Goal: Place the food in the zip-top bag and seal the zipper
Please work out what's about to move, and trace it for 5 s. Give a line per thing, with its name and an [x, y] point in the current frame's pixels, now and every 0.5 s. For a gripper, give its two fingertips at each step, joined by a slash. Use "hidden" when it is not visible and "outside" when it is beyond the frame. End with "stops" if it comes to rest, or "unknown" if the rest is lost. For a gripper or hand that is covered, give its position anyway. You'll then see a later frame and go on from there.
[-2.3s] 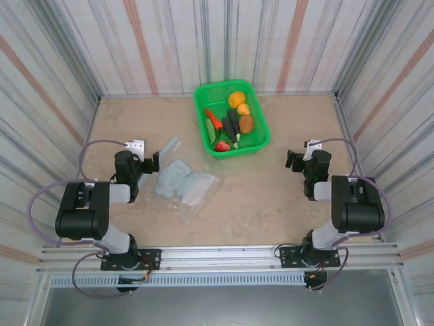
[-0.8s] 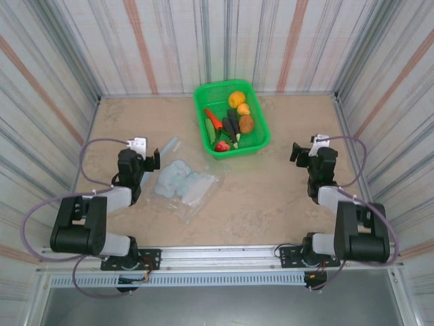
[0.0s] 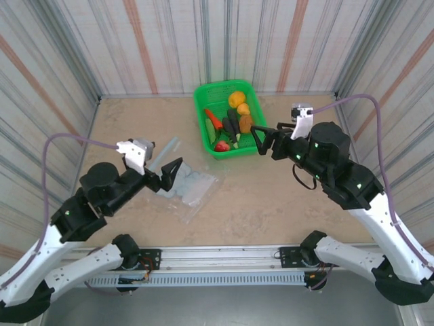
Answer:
clear zip-top bag: [180, 181] [180, 181] [180, 181] [188, 185] [210, 187] [224, 190] [229, 190] [215, 187] [197, 183] [184, 181] [186, 182]
robot's left gripper: [156, 145]/[182, 159] [149, 171]/[173, 174] [140, 175]/[163, 167] [141, 178]/[162, 171] [152, 175]/[170, 167] [177, 180]/[188, 173] [201, 174]/[202, 173] [201, 158]/[201, 158] [180, 157]/[180, 156] [174, 157]/[174, 156] [175, 157]/[175, 157]
robot's right gripper: [253, 129]/[278, 126] [238, 169]/[260, 168] [210, 191]/[222, 190] [221, 183]/[222, 183] [248, 180]/[248, 180] [256, 175]/[266, 178] [251, 172]/[258, 173] [210, 175]/[226, 169] [185, 176]/[205, 165] [181, 180]/[199, 169] [178, 180]/[196, 169]

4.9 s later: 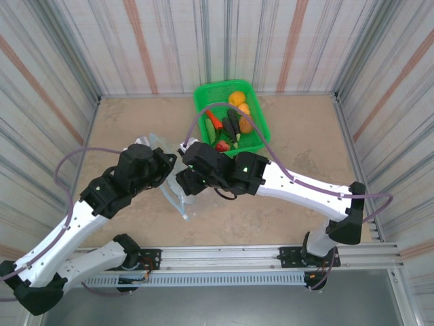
clear zip-top bag: [186, 182] [190, 178] [194, 172] [193, 166] [191, 165] [187, 165] [175, 160] [166, 162] [172, 175] stops
robot's left gripper: [175, 157]/[175, 157] [174, 157]/[174, 156] [171, 162]/[178, 153] [163, 158]/[175, 149] [169, 175]/[182, 164] [170, 170]/[174, 166] [162, 151]/[162, 151] [176, 165]/[176, 165] [189, 170]/[189, 170] [180, 168]/[180, 168] [185, 168]/[186, 168]
robot's right gripper: [179, 180]/[197, 169] [179, 173]/[191, 166] [185, 163]/[186, 162] [196, 155]/[198, 155] [191, 155]/[194, 155] [190, 155]/[193, 155] [175, 156]/[196, 154] [180, 155]/[198, 153] [213, 147]/[230, 150] [228, 137]/[236, 139] [245, 146]/[245, 146]

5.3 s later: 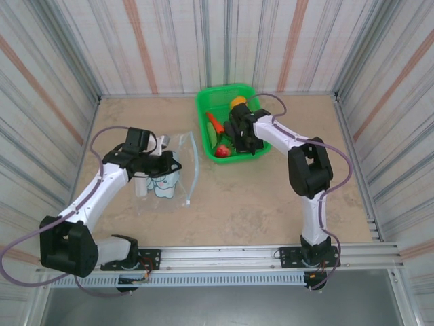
clear zip-top bag: [167, 174] [167, 174] [167, 174] [167, 176] [165, 179] [167, 176] [173, 171] [180, 166] [183, 161] [181, 153] [177, 154]
green plastic basket: [233, 124] [239, 147] [244, 165] stops
orange carrot: [216, 125] [222, 146] [227, 162] [227, 162] [227, 162] [230, 156] [237, 143] [221, 127] [192, 124] [189, 141] [174, 167]
green cucumber: [212, 134] [216, 156] [220, 173] stops
dark purple eggplant: [231, 135] [236, 159] [240, 177] stops
red pomegranate: [222, 151] [225, 177] [228, 197] stops
robot's left gripper: [181, 167]/[181, 167] [178, 165]/[178, 165] [180, 167]/[181, 167] [182, 169]/[183, 169] [181, 174]/[181, 174] [179, 173]/[180, 173] [182, 164]/[182, 164] [186, 158]/[186, 157] [186, 154]/[186, 154] [181, 144]/[181, 143] [181, 142]/[181, 142]
robot's right gripper: [247, 152]/[247, 152] [252, 191]/[252, 191] [246, 187]/[254, 185] [228, 157]/[237, 156] [225, 163]/[234, 162] [226, 167]/[233, 166] [234, 157]/[241, 156] [215, 136]/[222, 134] [185, 134]/[190, 132] [190, 149]/[196, 147] [183, 158]/[195, 153]

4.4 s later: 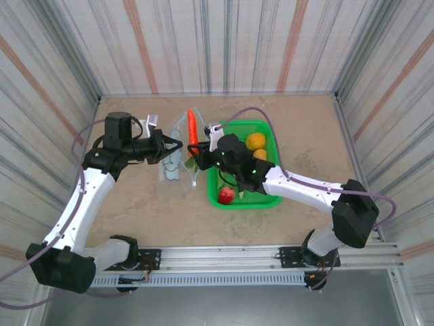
clear zip-top bag: [182, 152] [178, 154] [183, 154] [182, 155] [179, 158] [180, 160] [181, 160] [185, 161] stops
orange carrot: [193, 136] [177, 162] [190, 167] [185, 165] [174, 169] [178, 172] [180, 173] [181, 173] stops
green cucumber: [220, 173] [220, 173] [220, 173] [220, 173] [220, 173] [222, 172] [226, 162] [216, 135] [192, 141] [191, 152] [188, 164]
robot's left gripper: [181, 145]/[181, 145] [181, 142]/[181, 142] [179, 146]/[179, 146] [173, 150]/[173, 150] [171, 149]/[171, 149] [173, 156]/[174, 156] [174, 155]/[174, 155] [181, 157]/[181, 157] [181, 154]/[181, 154] [180, 150]/[180, 150] [180, 149]/[181, 149]
robot's right gripper: [189, 147]/[195, 145] [184, 157]/[195, 153] [188, 143]/[200, 139] [225, 131]/[236, 129] [221, 165]/[233, 165] [217, 174]/[228, 174] [221, 167]/[228, 167] [218, 132]/[225, 132] [186, 144]/[193, 144] [188, 154]/[195, 154] [181, 156]/[194, 157]

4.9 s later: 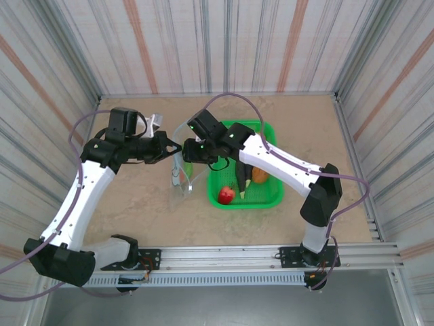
green cucumber: [188, 162] [190, 173] [191, 175] [189, 176] [188, 177] stops
dark purple eggplant: [241, 177] [241, 177] [241, 177] [241, 177] [241, 177] [237, 168] [229, 146] [215, 130] [189, 139] [186, 159] [189, 168]
robot's left gripper: [180, 149]/[181, 149] [180, 150]/[180, 150] [178, 152]/[179, 152] [176, 152]/[176, 152] [175, 156]/[176, 156] [173, 155]/[173, 155] [173, 155]/[173, 155] [175, 153]/[175, 153] stops
robot's right gripper: [182, 157]/[194, 158] [181, 155]/[193, 156] [200, 135]/[211, 136] [242, 157]/[251, 158] [237, 173]/[248, 172] [236, 176]/[244, 175] [236, 159]/[244, 159] [212, 126]/[220, 125] [183, 136]/[192, 134] [183, 159]/[191, 158] [185, 162]/[198, 161]

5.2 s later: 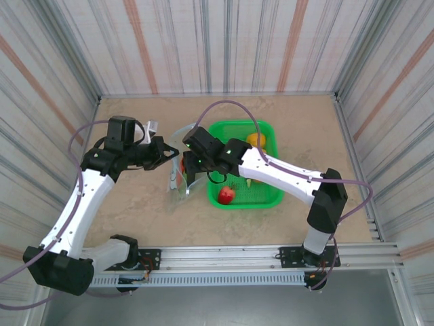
dark purple eggplant: [248, 167] [248, 167] [248, 167] [248, 167] [246, 167] [245, 156] [236, 148] [215, 151] [193, 153] [187, 158] [186, 165]
robot's right gripper: [184, 163]/[197, 162] [194, 142]/[206, 141] [237, 143]/[247, 144] [241, 164]/[253, 163] [239, 162]/[250, 162] [241, 160]/[249, 160] [230, 130]/[238, 130] [193, 137]/[201, 136] [187, 148]/[195, 147] [182, 155]/[190, 155] [178, 160]/[194, 162]

